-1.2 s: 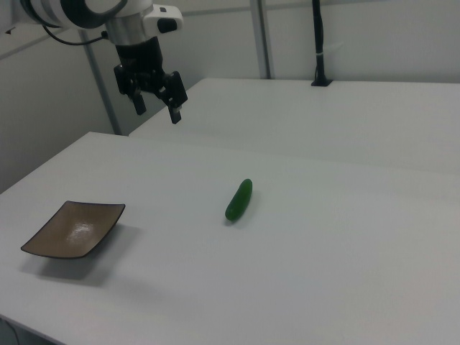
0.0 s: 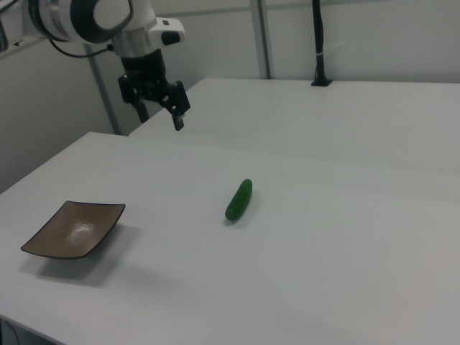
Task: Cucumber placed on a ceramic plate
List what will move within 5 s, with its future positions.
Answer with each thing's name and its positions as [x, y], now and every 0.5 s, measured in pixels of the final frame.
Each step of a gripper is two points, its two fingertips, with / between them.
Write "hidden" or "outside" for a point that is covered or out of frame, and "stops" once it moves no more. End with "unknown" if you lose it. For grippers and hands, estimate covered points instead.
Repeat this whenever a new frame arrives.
green cucumber: [240, 201] [240, 201] [240, 201] [240, 201] [240, 201] [241, 197] [217, 167] [177, 166] [133, 186] [88, 206] [70, 221]
gripper: [179, 128]/[147, 121] [214, 121]/[184, 115] [240, 153]/[212, 149] [246, 186]/[219, 183] [251, 202]/[225, 200] [249, 205]/[237, 205] [233, 172]/[221, 172] [174, 159]/[160, 159] [102, 180]/[88, 179] [73, 209]/[60, 208] [73, 230]/[62, 227]

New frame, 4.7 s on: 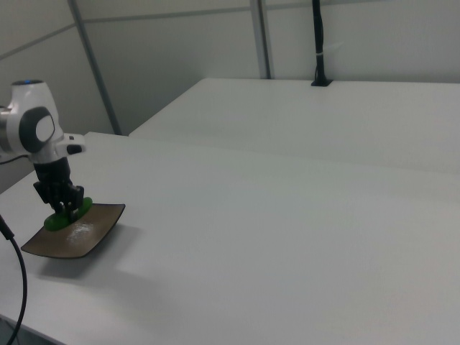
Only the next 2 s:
green cucumber: [69, 215] [71, 225] [72, 230] stops
gripper: [74, 220]/[62, 218] [74, 234]/[63, 231] [80, 231]/[58, 225] [96, 185]/[71, 180] [132, 146]/[112, 138]

